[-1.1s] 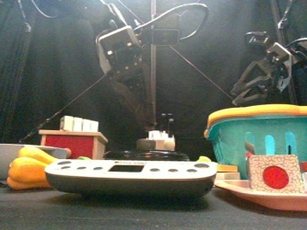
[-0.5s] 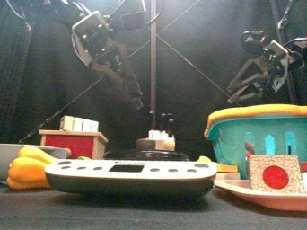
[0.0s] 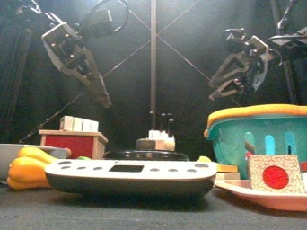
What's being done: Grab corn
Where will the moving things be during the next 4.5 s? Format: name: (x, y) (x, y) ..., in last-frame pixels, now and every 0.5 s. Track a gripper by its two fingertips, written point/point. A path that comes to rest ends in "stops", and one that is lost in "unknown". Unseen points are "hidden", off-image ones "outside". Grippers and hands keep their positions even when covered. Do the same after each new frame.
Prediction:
robot's left gripper: (110, 97)/(102, 86) (86, 86)/(82, 70) (77, 87)/(86, 75) (76, 96)/(90, 89) (82, 111)/(97, 106) (85, 127)/(103, 124) (79, 144)/(99, 144) (79, 154)/(99, 155) (82, 159)/(101, 160) (85, 152)/(102, 151)
robot's right gripper: (214, 80)/(215, 96) (189, 72)/(191, 89) (183, 80)/(186, 95) stops

